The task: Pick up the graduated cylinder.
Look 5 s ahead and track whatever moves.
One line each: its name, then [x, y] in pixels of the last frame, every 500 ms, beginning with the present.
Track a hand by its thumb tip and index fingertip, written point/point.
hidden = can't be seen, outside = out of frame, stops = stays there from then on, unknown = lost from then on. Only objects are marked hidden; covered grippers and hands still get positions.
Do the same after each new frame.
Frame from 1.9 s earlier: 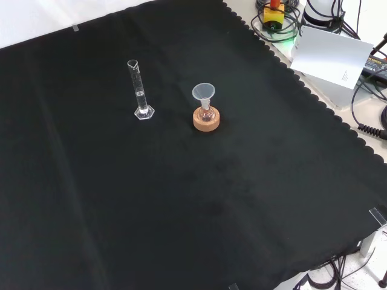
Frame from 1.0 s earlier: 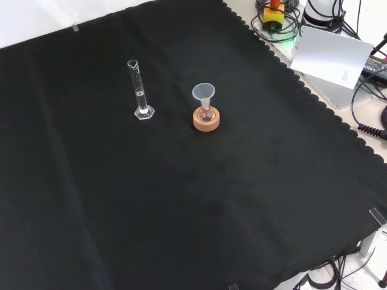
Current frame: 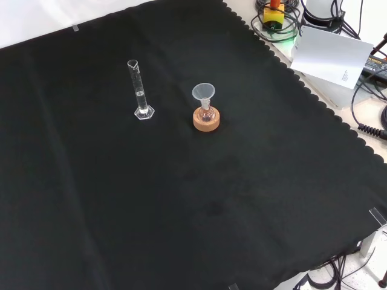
white five-fingered robot hand: outside [146, 25]/[105, 15] [141, 25]/[101, 14] [143, 37]/[103, 27] [148, 45]/[109, 37] [152, 54]/[114, 48] [152, 63]/[115, 58] [151, 69]/[116, 67] [152, 74]/[118, 75] [153, 79]/[118, 80] [153, 84]/[119, 85]

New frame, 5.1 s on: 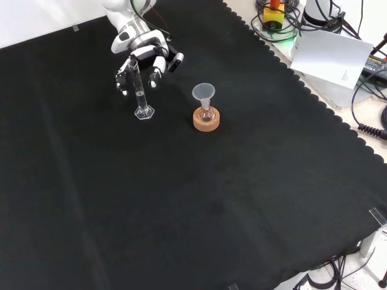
glass graduated cylinder: [140, 92] [140, 92] [140, 92] [140, 92] [140, 92] [139, 92] [141, 92] [141, 92] [140, 88] [141, 78] [151, 68]
white five-fingered robot hand: [153, 85]/[119, 86] [154, 89]/[122, 91] [152, 90]/[123, 92] [151, 91]/[123, 93] [150, 91]/[127, 94] [147, 91]/[126, 94] [149, 93]/[131, 95] [149, 94]/[132, 95] [149, 90]/[133, 92] [150, 81]/[134, 83] [160, 71]/[145, 74]

